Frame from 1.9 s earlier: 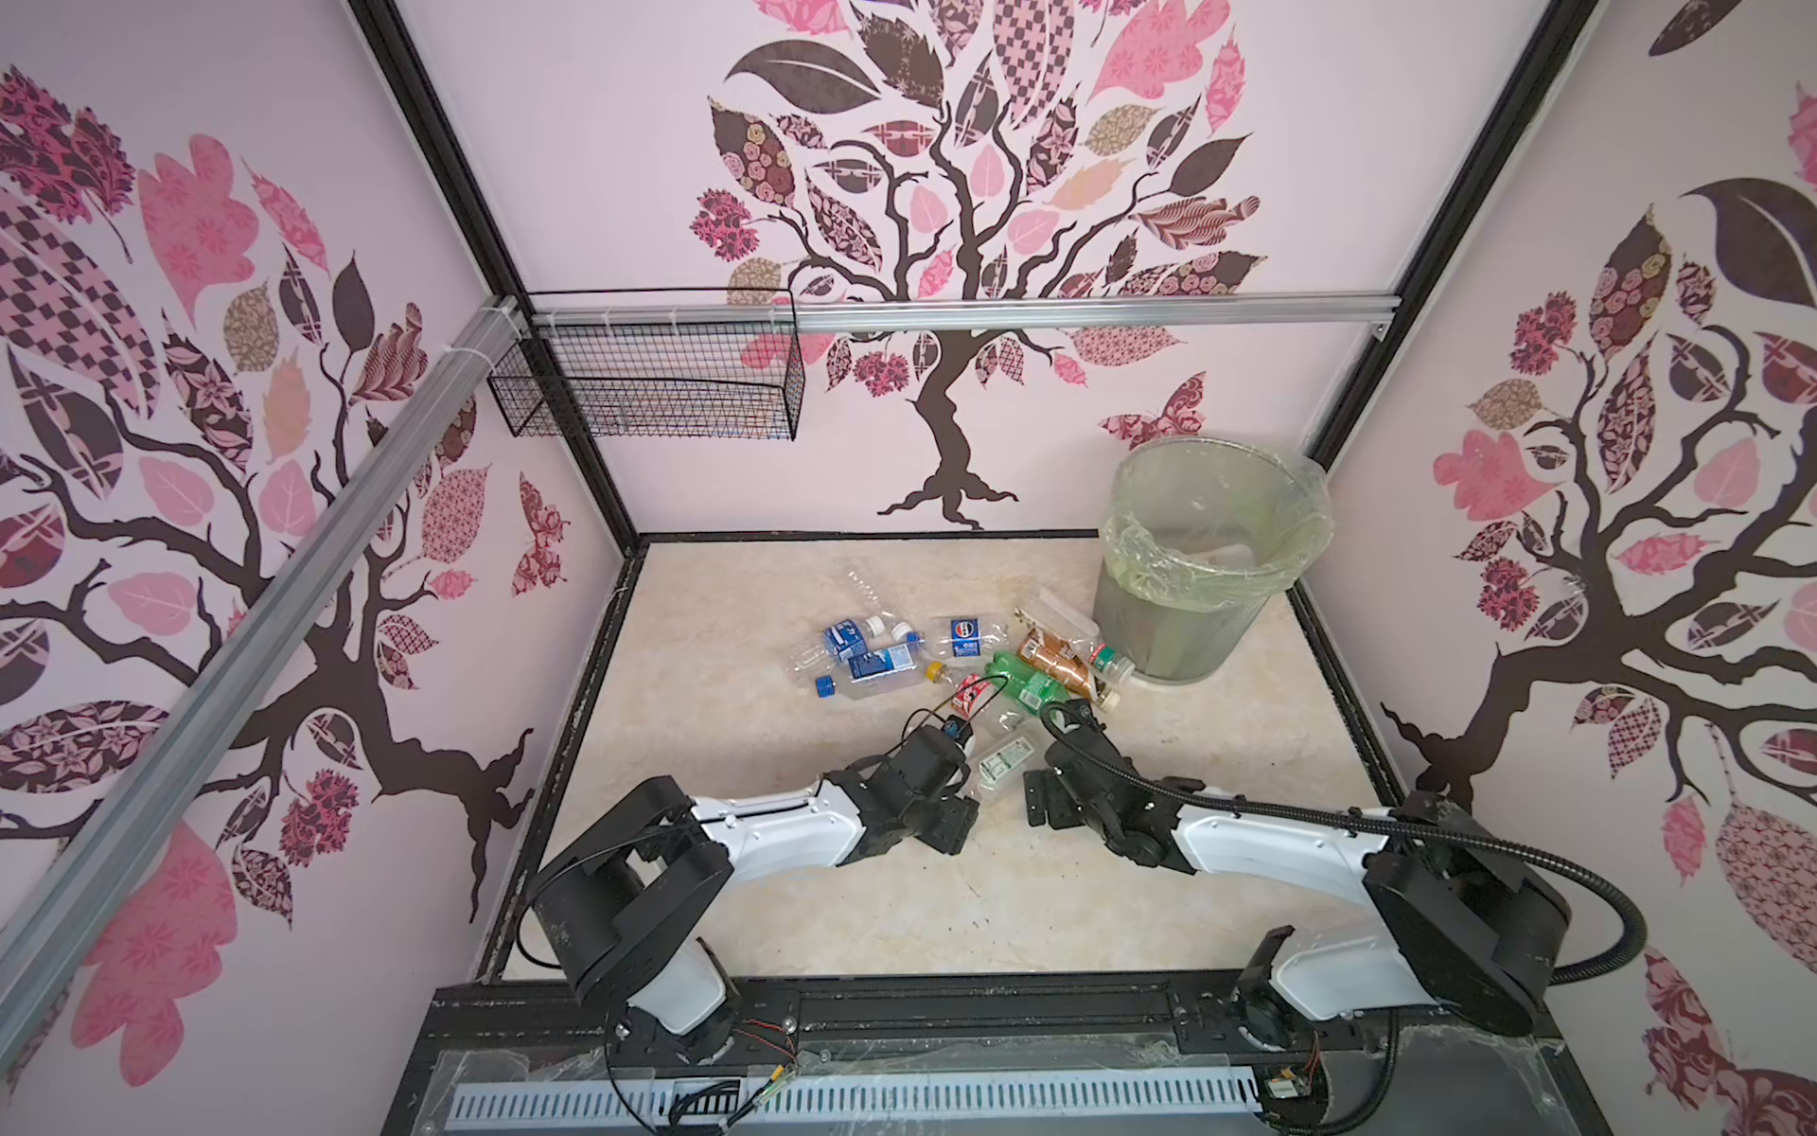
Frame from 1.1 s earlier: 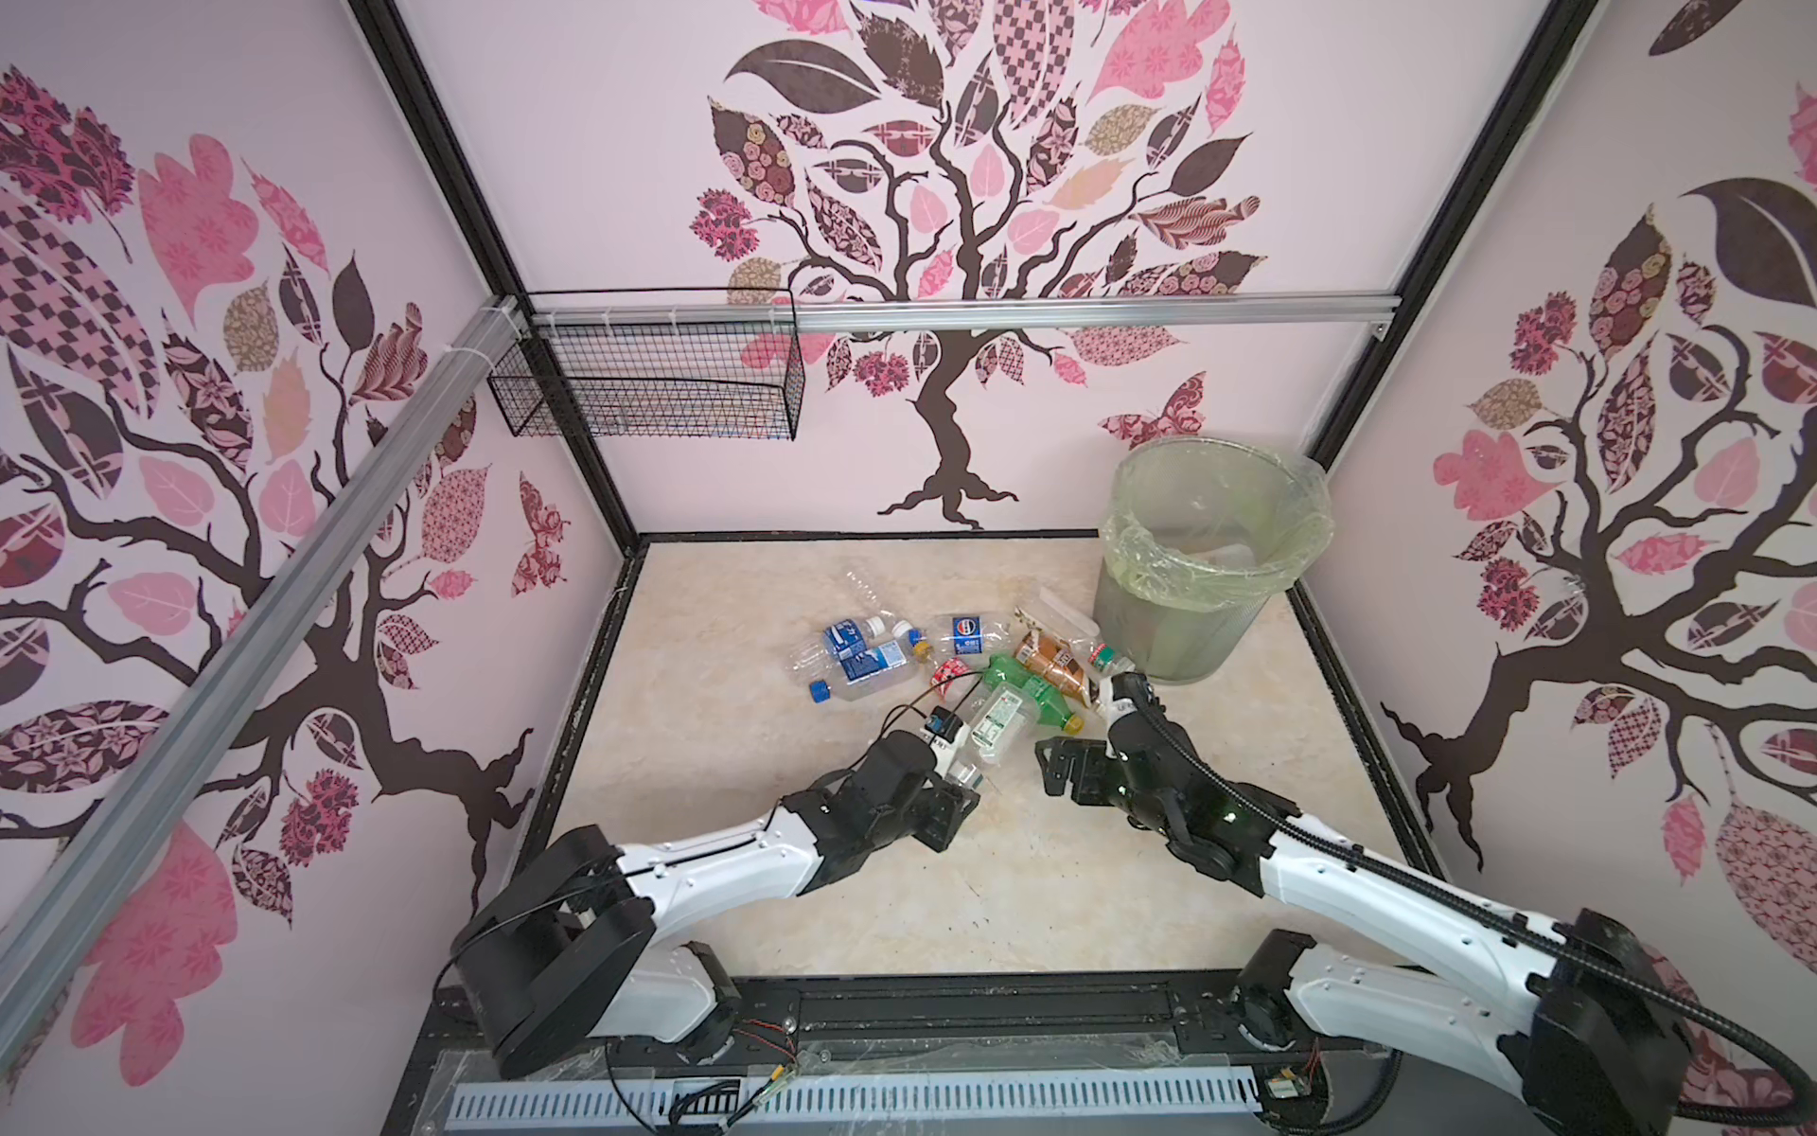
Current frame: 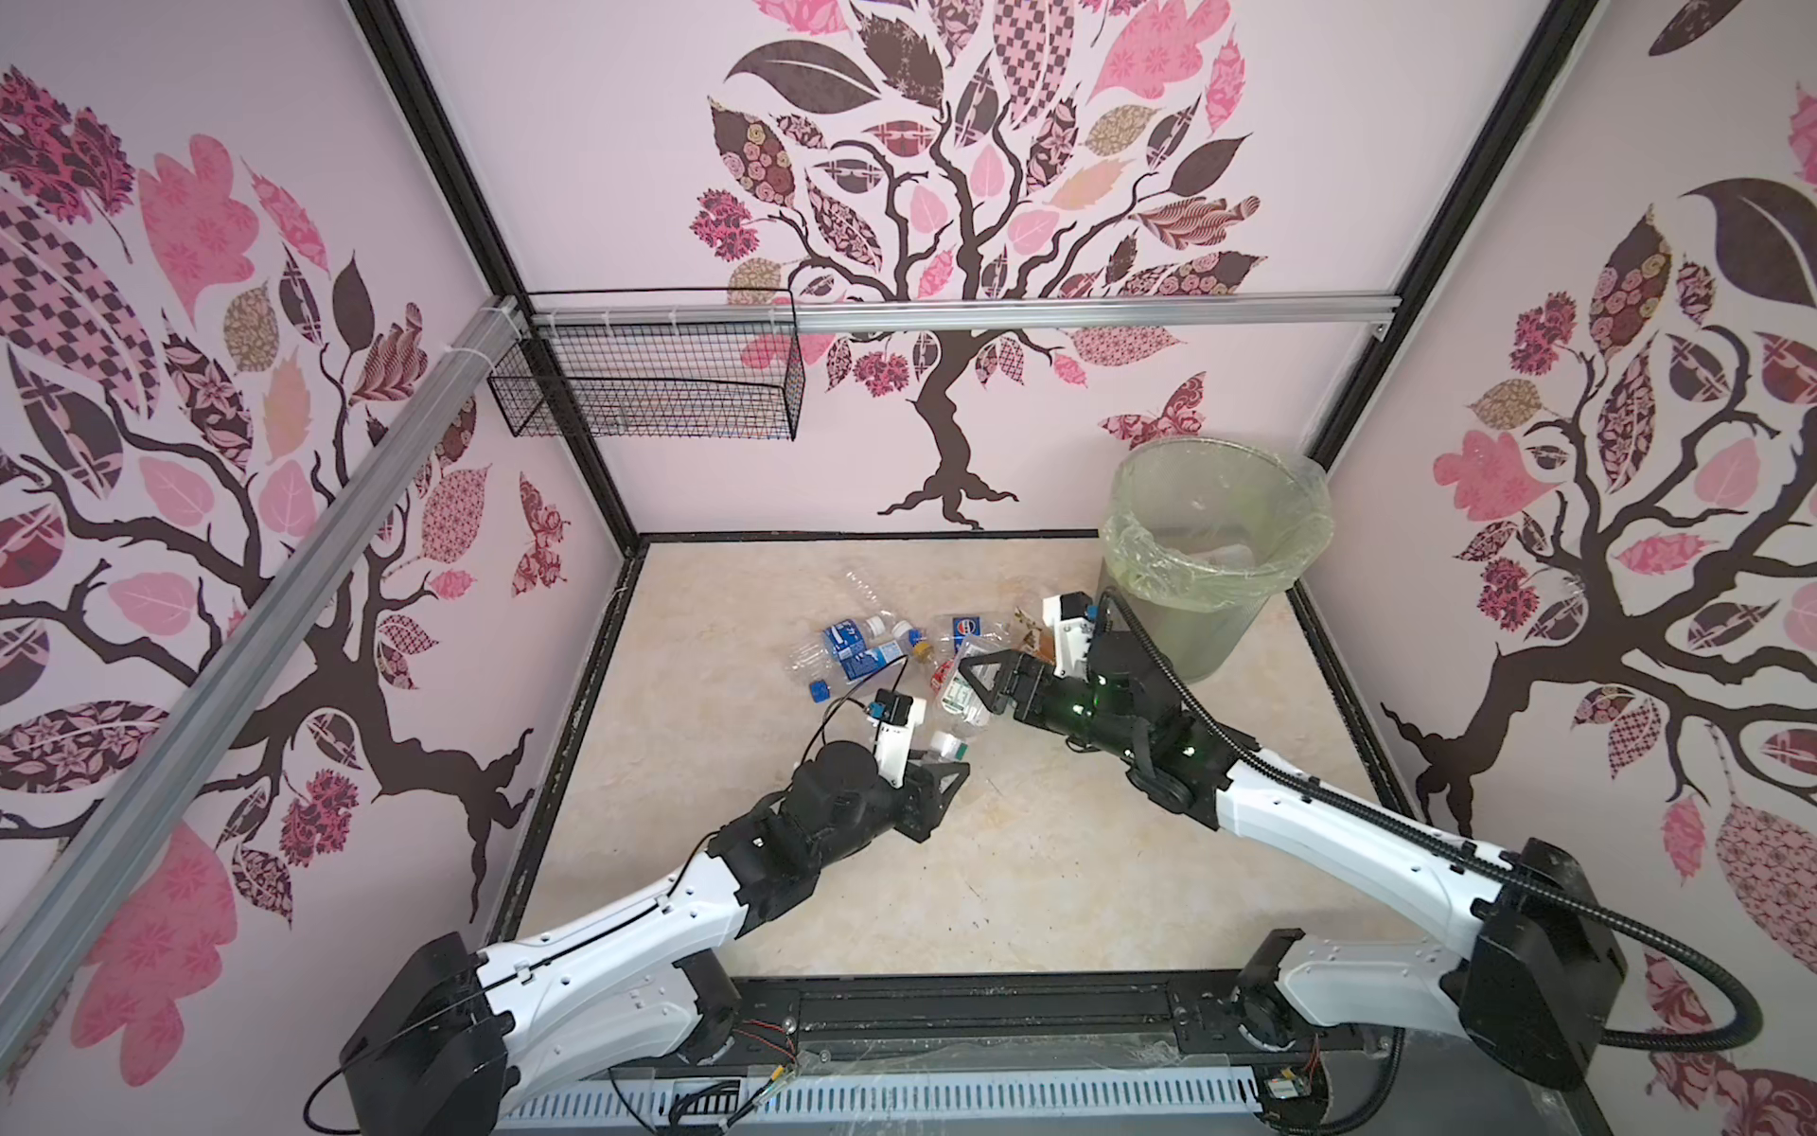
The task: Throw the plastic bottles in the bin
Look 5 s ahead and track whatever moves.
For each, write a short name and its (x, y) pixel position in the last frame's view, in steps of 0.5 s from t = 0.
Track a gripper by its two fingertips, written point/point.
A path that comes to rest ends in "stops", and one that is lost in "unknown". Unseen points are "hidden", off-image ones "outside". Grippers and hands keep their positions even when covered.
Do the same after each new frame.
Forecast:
clear bottle with green-white label: (957, 710) (1014, 639) (1158, 501) (1225, 490) (1217, 549) stops
robot's left gripper: (943, 761)/(968, 772) (954, 743)/(989, 756) (974, 639)/(1047, 665) (1023, 601)/(1098, 633) (966, 596)/(1039, 610) (834, 637)/(901, 616) (901, 690)/(962, 669) (943, 697)/(999, 676) (944, 704)/(983, 693) (929, 733)/(966, 724) (971, 717)/(1005, 719)
robot's right gripper: (962, 664)/(1000, 678) (958, 645)/(985, 653) (1143, 446)/(1180, 458) (1279, 355)/(1345, 369) (1190, 442)/(1276, 457) (1056, 536)/(1135, 534) (1031, 648)/(1102, 643) (1086, 639)/(1155, 647) (1083, 644)/(1151, 653) (1074, 646)/(1139, 657) (1036, 632)/(1089, 649)

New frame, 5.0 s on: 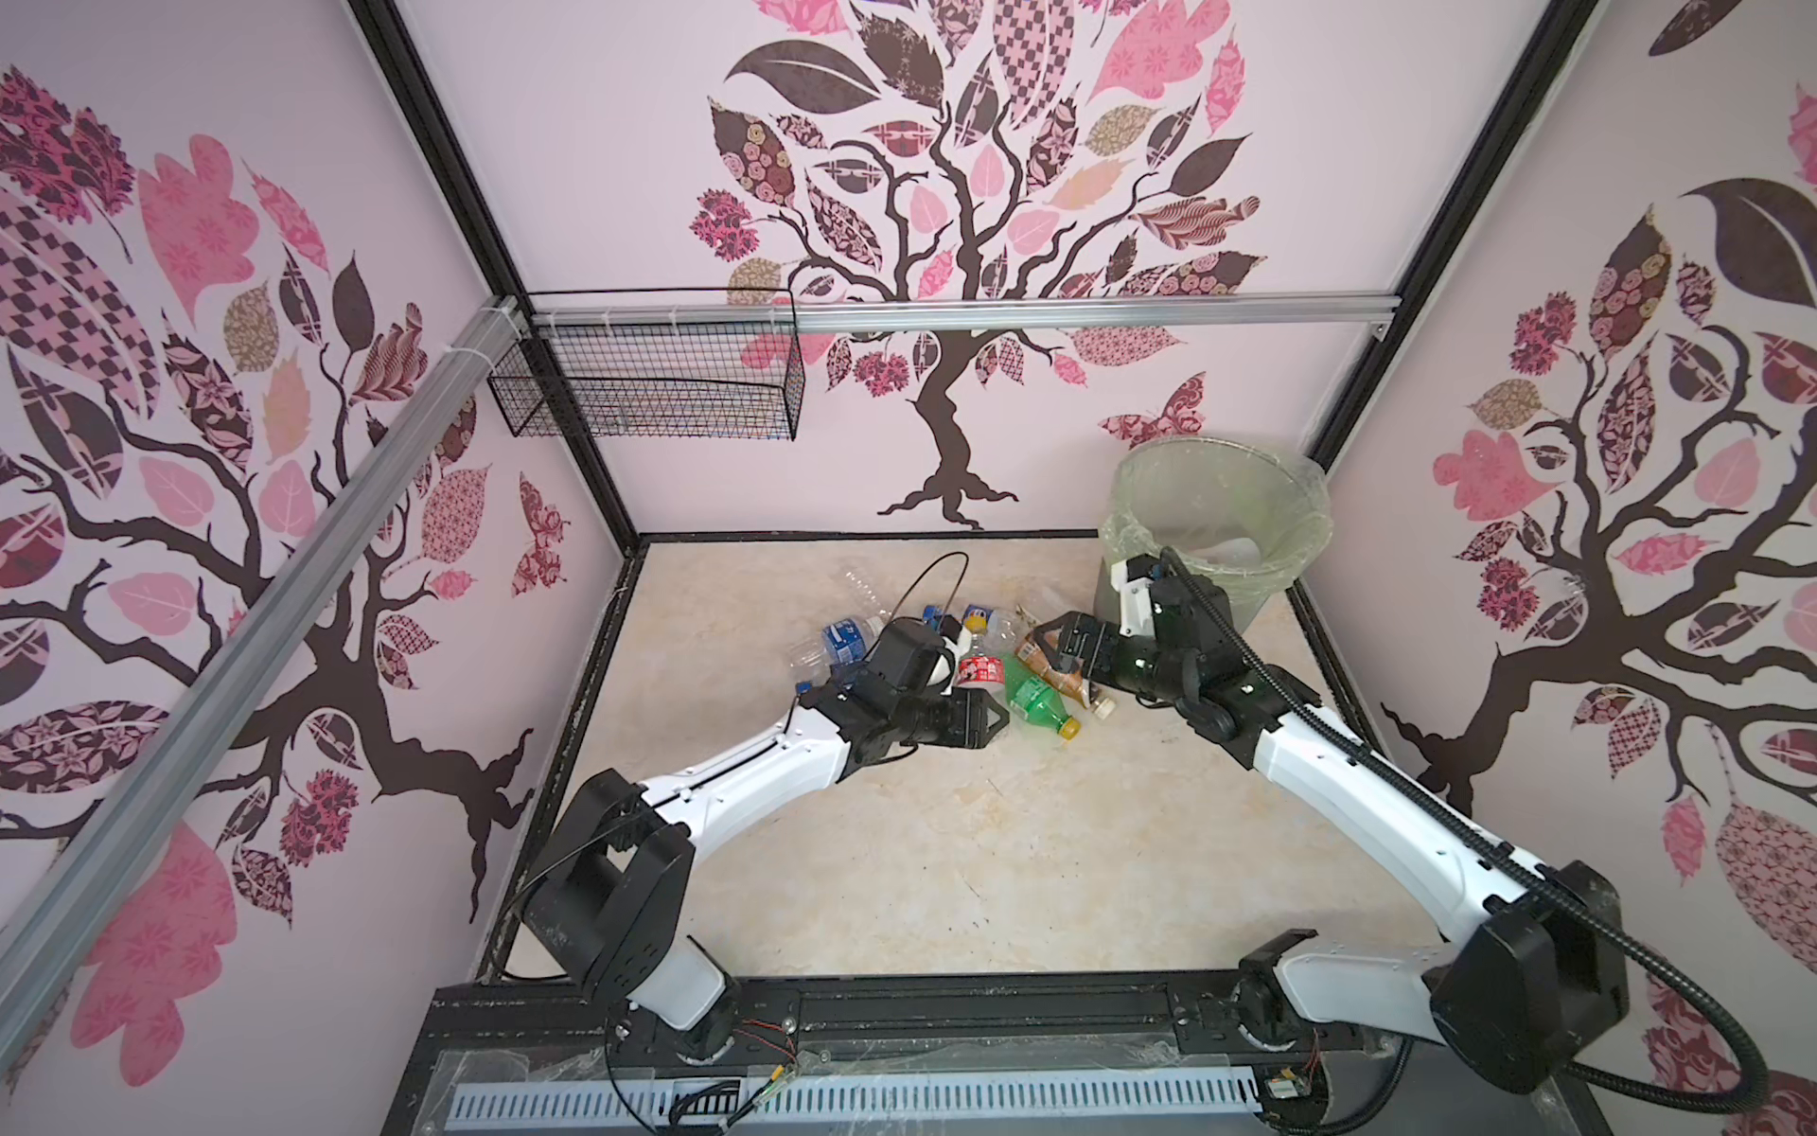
red-label bottle with yellow cap: (980, 670) (1017, 684) (1027, 690) (1033, 687) (1078, 593) (1267, 440) (1253, 427) (1174, 425) (1167, 487) (1165, 528) (1164, 534)
robot's left gripper: (971, 717)/(1005, 720) (1006, 723)/(1038, 734) (1017, 734)/(1048, 748) (1003, 728)/(1048, 746) (963, 650)/(1028, 663) (990, 528)/(1061, 548) (989, 531)/(1061, 554) (983, 547)/(1053, 567) (982, 551)/(1052, 570) (980, 555)/(1051, 572) (870, 597)/(939, 587)
robot's right gripper: (1036, 632)/(1089, 649) (1017, 623)/(1062, 644) (1019, 627)/(1043, 639) (1028, 622)/(1043, 628) (1071, 535)/(1091, 540) (1330, 312)/(1365, 322) (1267, 358)/(1349, 382) (1237, 394)/(1323, 420) (1232, 405)/(1316, 431) (1225, 409)/(1306, 435) (1096, 500)/(1171, 512)

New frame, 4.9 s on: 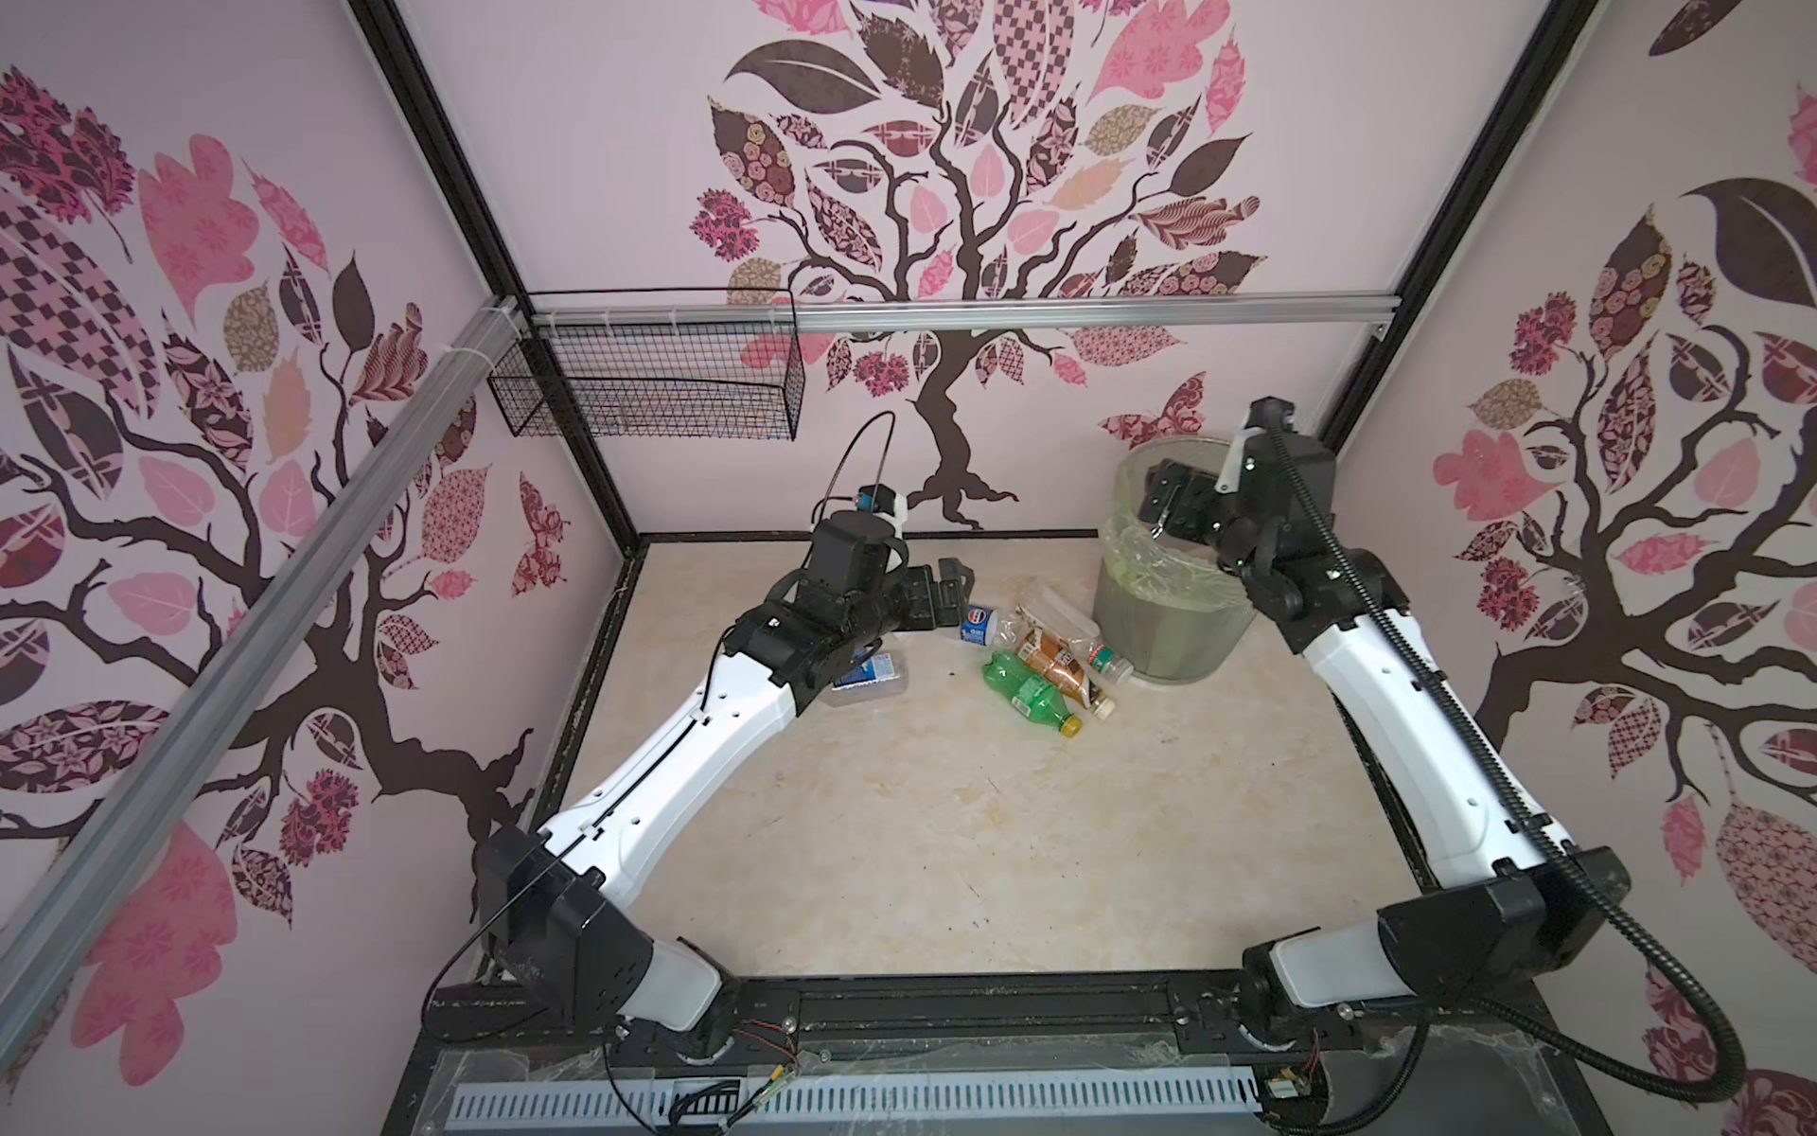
blue-label bottle with blue cap: (855, 676) (855, 676) (855, 679) (858, 682) (866, 687) (880, 700) (891, 710) (893, 709) (901, 707) (908, 706) (949, 675)
robot's left gripper: (902, 581)/(972, 577) (796, 650)/(861, 632) (818, 669)/(883, 662) (830, 664)/(894, 669) (845, 669)/(908, 676) (872, 679)/(936, 679) (855, 671)/(920, 685) (863, 685)/(922, 708) (880, 708)/(937, 732) (892, 719)/(926, 730) (942, 678)/(975, 689)
robot's right gripper: (1149, 472)/(1224, 492) (982, 621)/(1051, 611) (991, 670)/(1059, 659) (1014, 665)/(1083, 656) (1019, 666)/(1088, 657) (1024, 671)/(1093, 663) (1028, 674)/(1097, 666) (1033, 680)/(1101, 674) (1040, 691)/(1109, 684) (1043, 690)/(1110, 686) (1055, 680)/(1118, 690)

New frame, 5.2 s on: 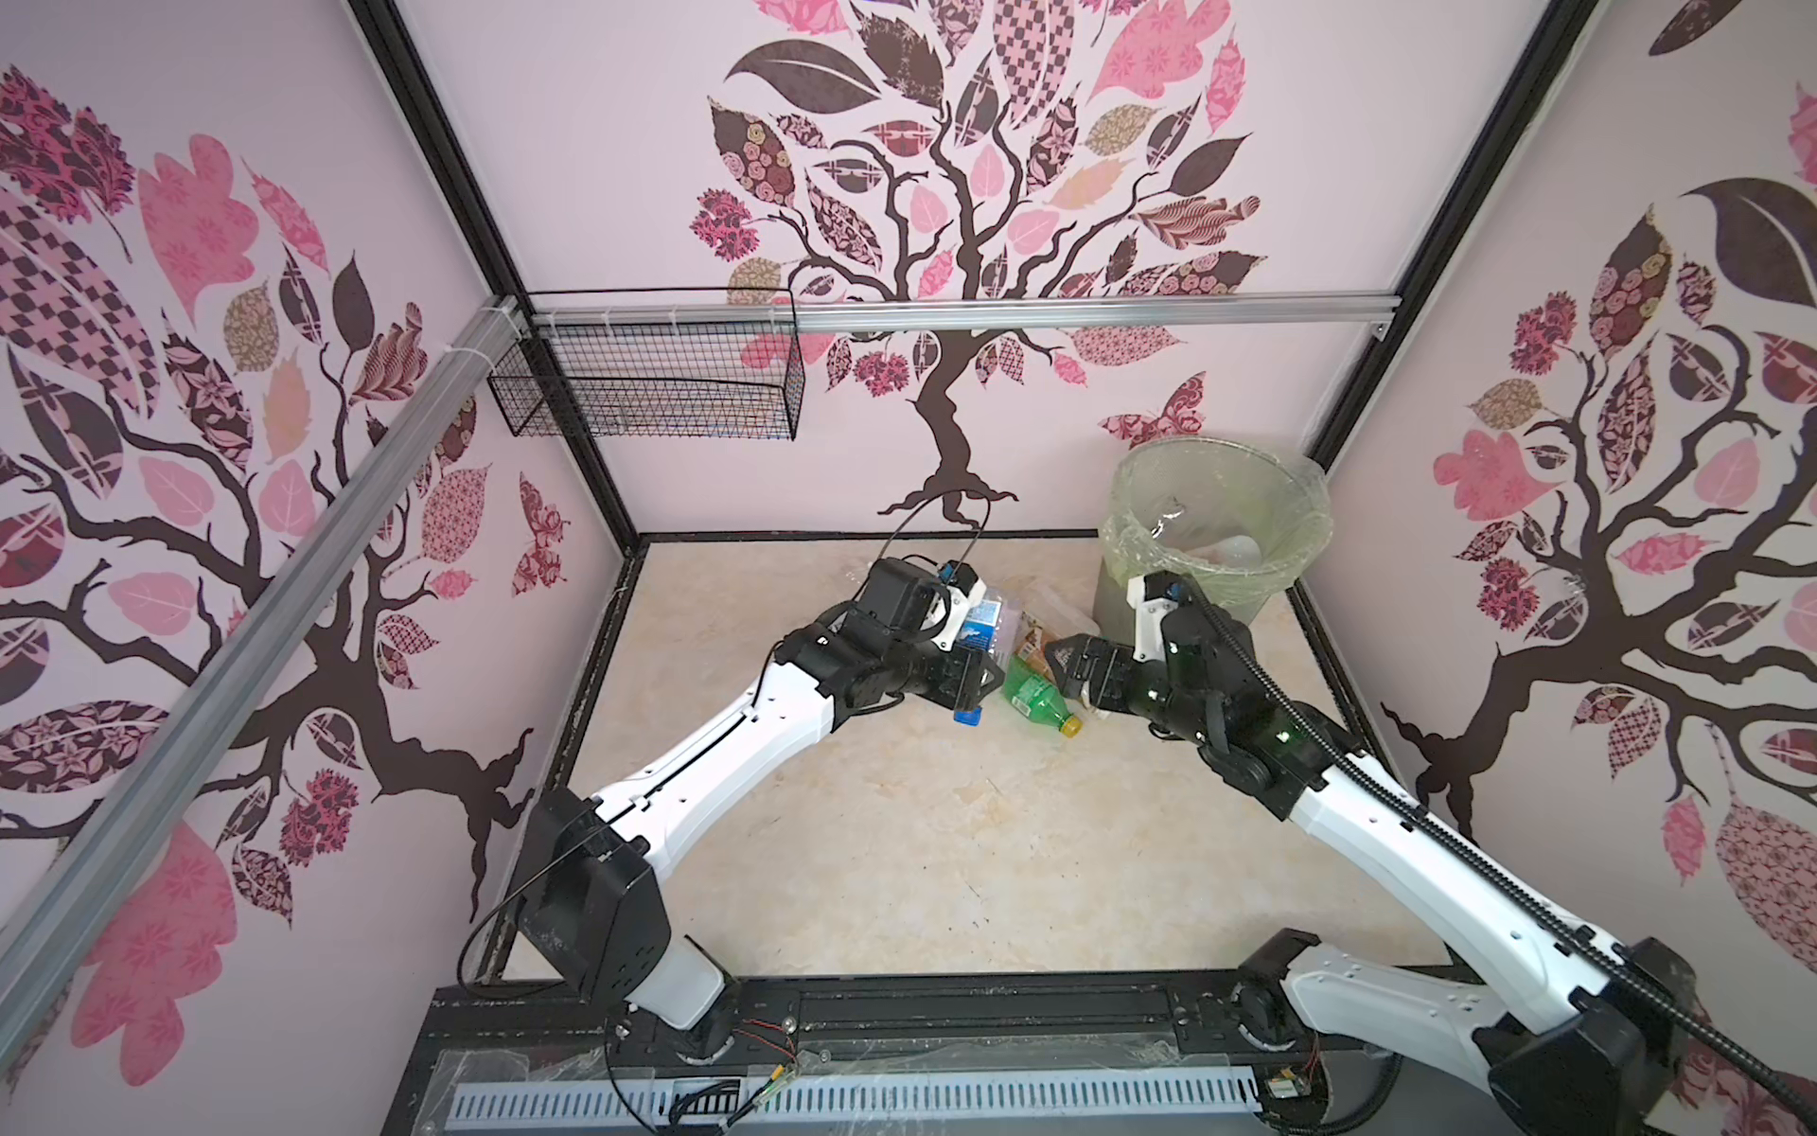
blue-label bottle with blue cap: (974, 656) (994, 665) (996, 665) (1030, 626) (1176, 465) (1317, 346) hidden hidden (1215, 537) stops
robot's left gripper: (966, 666)/(999, 679) (988, 675)/(1020, 690) (991, 675)/(1024, 691) (982, 668)/(1031, 692) (988, 600)/(1053, 631) (1001, 561)/(1068, 593) (996, 590)/(1061, 621) (920, 590)/(991, 602) (777, 630)/(846, 624) (786, 616)/(848, 626) (800, 632)/(860, 645)
robot's right gripper: (1047, 649)/(1106, 661) (1016, 615)/(1066, 632) (1002, 617)/(1039, 632) (1017, 597)/(1044, 604) (1201, 402)/(1246, 410) (1269, 358)/(1339, 369) (1228, 437)/(1324, 444) (1163, 454)/(1258, 463) (993, 623)/(1067, 608) (952, 673)/(1018, 655) (956, 689)/(1021, 669)

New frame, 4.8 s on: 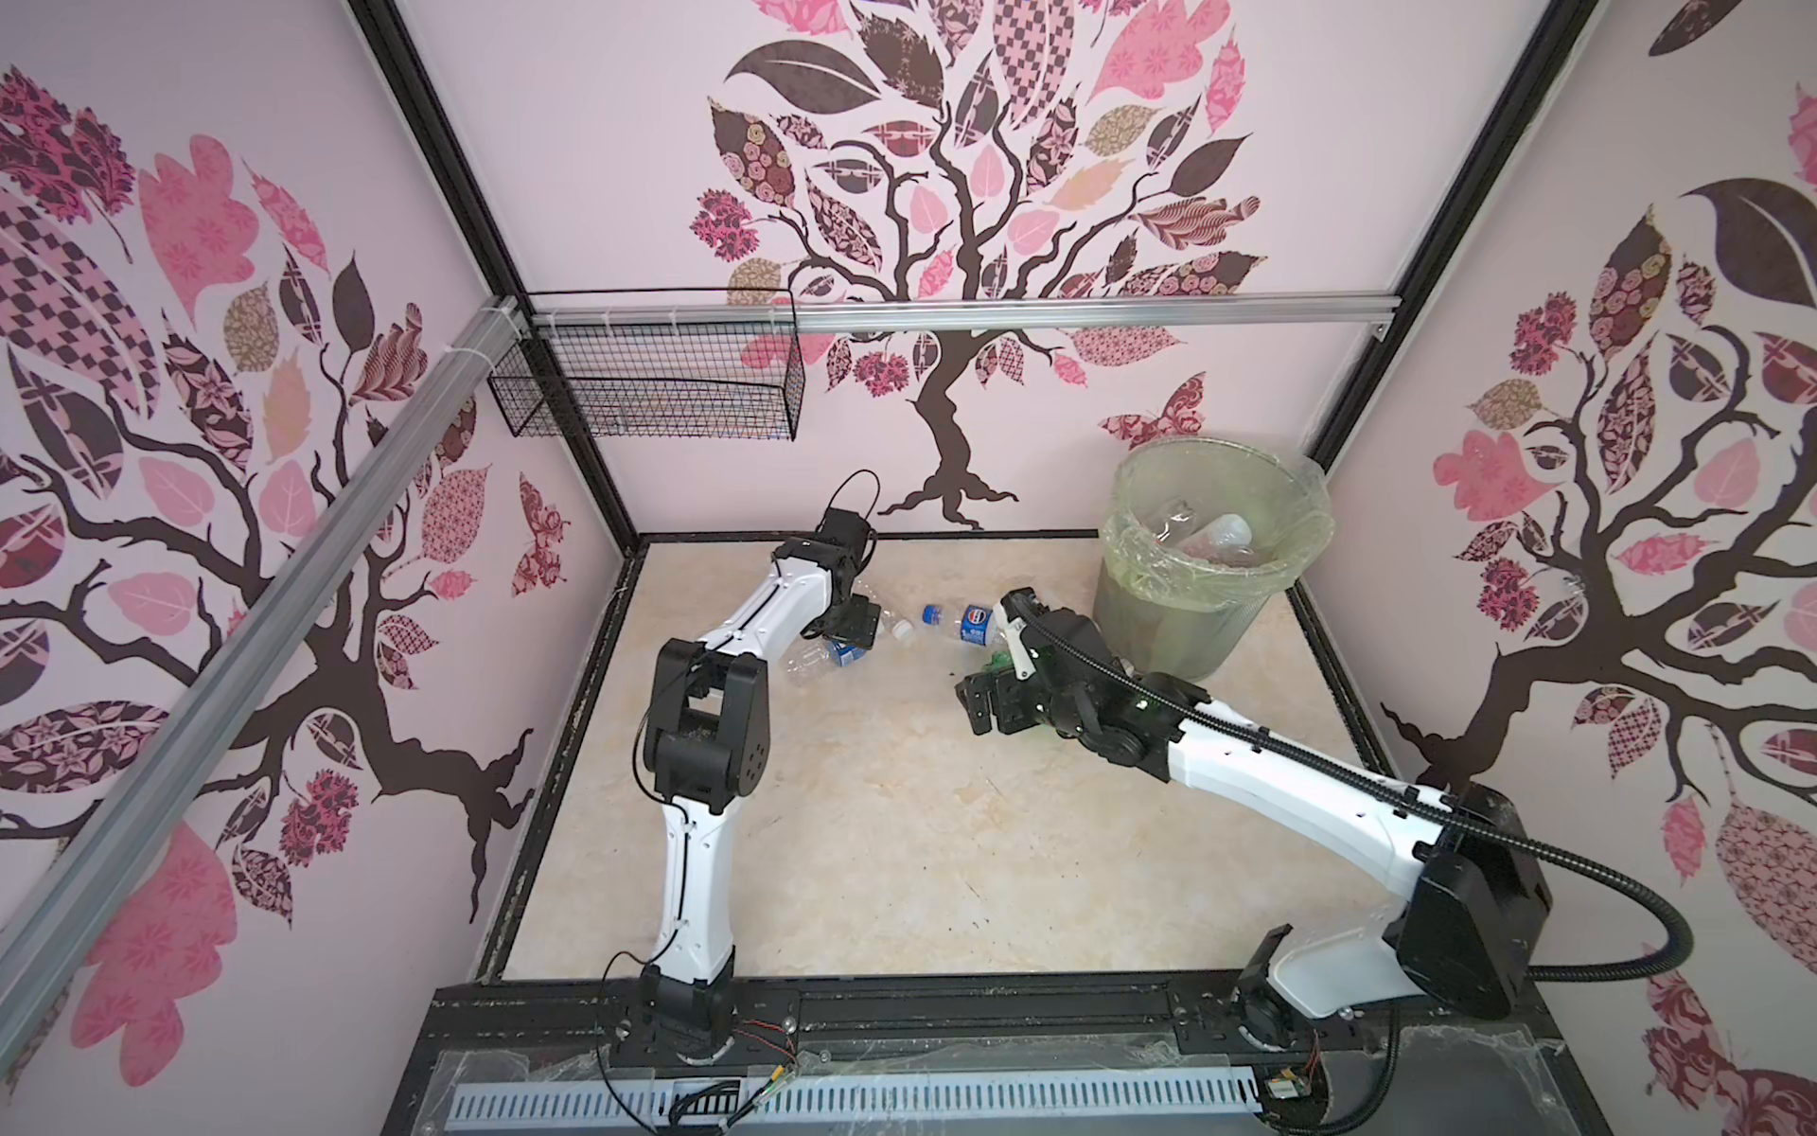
blue-label bottle with white cap: (837, 650) (840, 659) (840, 661) (844, 651) (899, 635) (960, 628) (960, 622) (961, 623) (971, 625) (1025, 578) (1187, 426)
robot's left gripper: (795, 622)/(856, 635) (803, 648)/(862, 659) (807, 678)/(859, 682) (822, 681)/(860, 681) (904, 672)/(941, 672) (940, 678)/(978, 684) (944, 681)/(979, 685) (950, 685)/(983, 688) (948, 689)/(985, 691) (927, 681)/(991, 686) (966, 577)/(1036, 589)
robot's right gripper: (957, 691)/(1021, 671) (961, 699)/(1025, 679) (972, 697)/(1036, 679) (989, 694)/(1053, 680) (1014, 660)/(1078, 659) (1012, 621)/(1072, 633) (977, 619)/(1026, 638) (947, 606)/(990, 627) (946, 611)/(976, 624) (1000, 549)/(1036, 560) (1161, 376)/(1216, 386)

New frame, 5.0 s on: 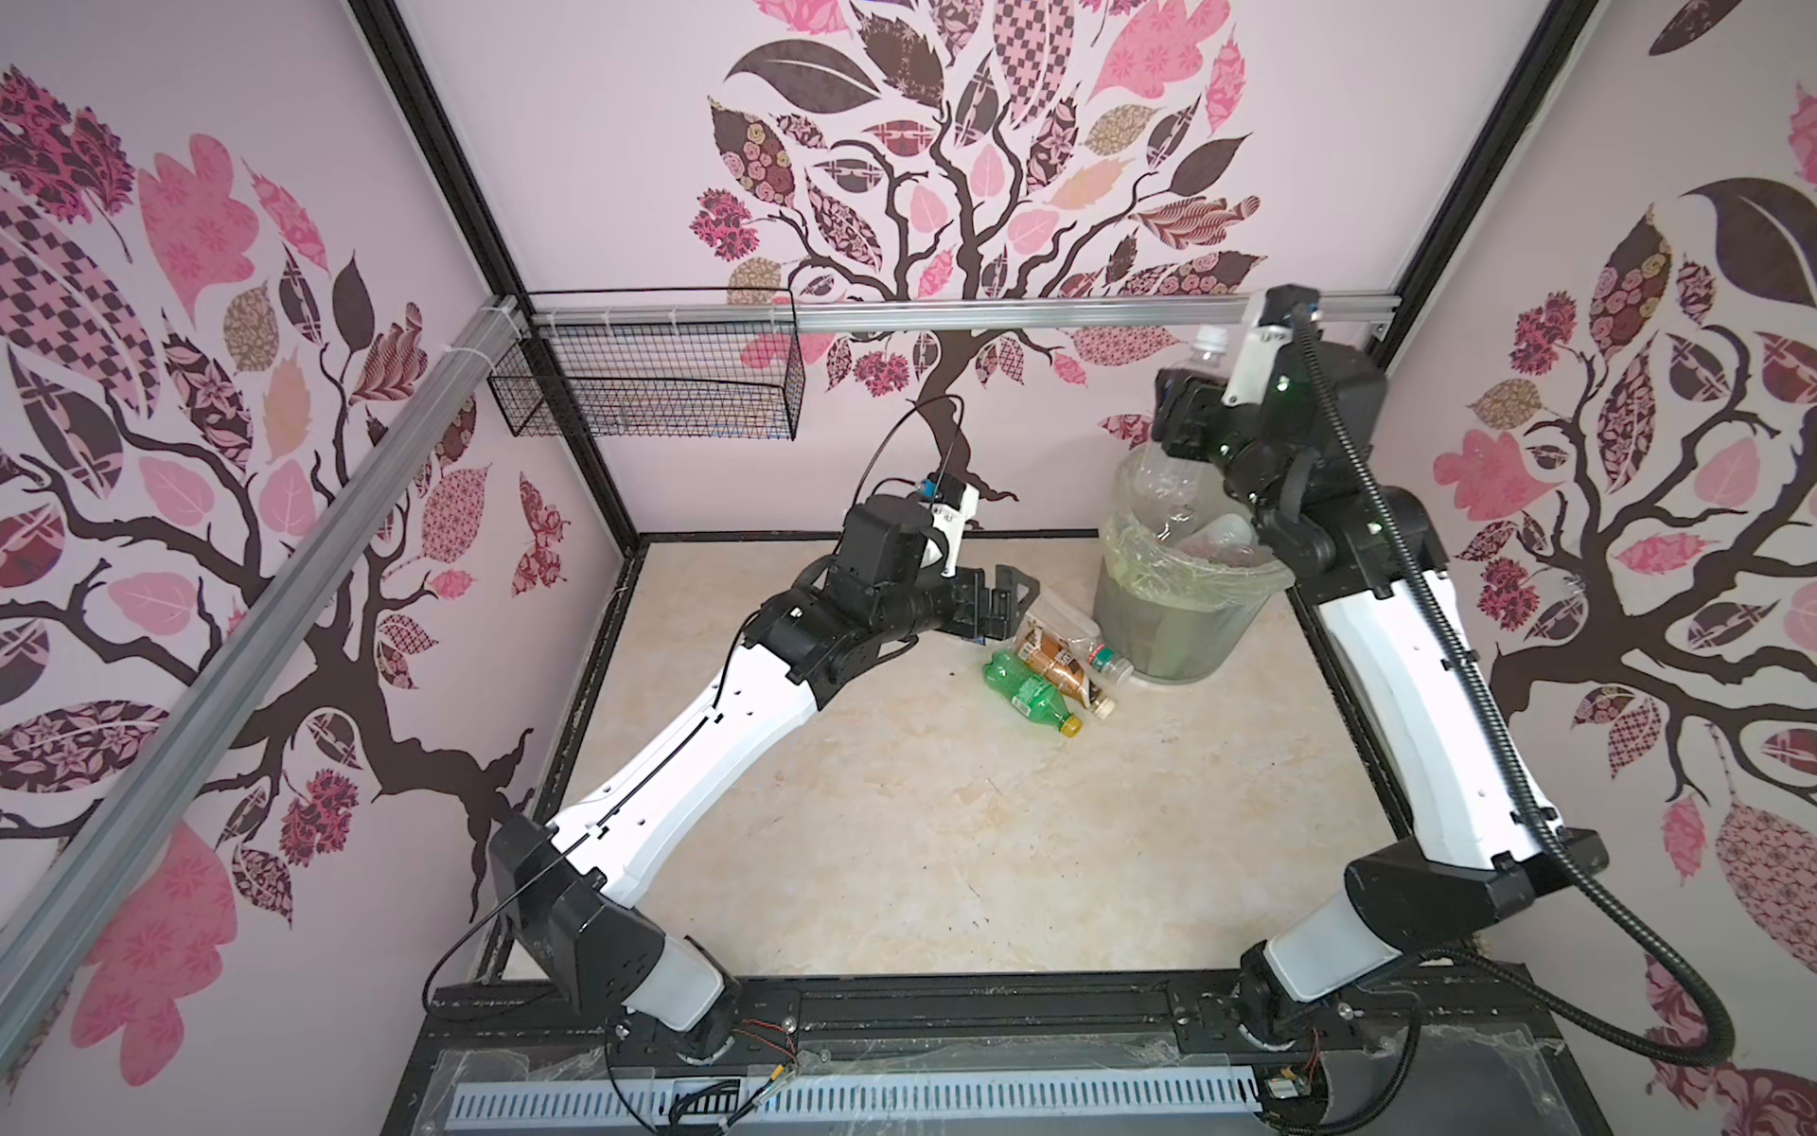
blue-label bottle with white cap: (1187, 426) (1207, 503) (1205, 542) (1193, 548) stops
green bottle with yellow cap: (1033, 693) (1033, 693) (1033, 693) (1033, 693) (1033, 693) (1033, 693) (1027, 693) (1016, 691) (1008, 690) (999, 670) (1126, 524)
robot's left gripper: (966, 577)/(1037, 589) (1008, 564)/(1080, 587) (1000, 575)/(1072, 599) (985, 593)/(1057, 614) (886, 634)/(952, 621) (859, 683)/(915, 654) (862, 706)/(917, 677) (866, 713)/(919, 684) (861, 716)/(914, 685) (860, 702)/(914, 666) (860, 623)/(908, 572)
robot's right gripper: (1161, 376)/(1217, 385) (1308, 315)/(1383, 325) (1217, 432)/(1305, 441) (1199, 412)/(1292, 423) (1073, 553)/(1152, 547) (1007, 673)/(1072, 654) (1002, 709)/(1062, 686) (998, 702)/(1044, 683) (993, 709)/(1031, 694) (986, 692)/(1024, 681) (1014, 534)/(1063, 529)

